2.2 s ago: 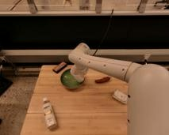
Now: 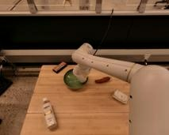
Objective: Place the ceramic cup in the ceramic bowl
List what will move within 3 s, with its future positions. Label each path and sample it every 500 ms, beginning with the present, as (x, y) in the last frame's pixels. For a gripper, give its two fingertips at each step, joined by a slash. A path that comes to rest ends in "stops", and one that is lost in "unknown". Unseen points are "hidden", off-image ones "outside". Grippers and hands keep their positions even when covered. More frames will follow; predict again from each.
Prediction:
white ceramic cup: (80, 75) (77, 76) (76, 76) stops
robot's right gripper: (85, 79)/(84, 79) (81, 80)/(80, 80) (83, 82)/(75, 78) (85, 83)/(72, 76) (85, 83)/(72, 75) (89, 80)/(75, 72) (91, 75)/(77, 68)

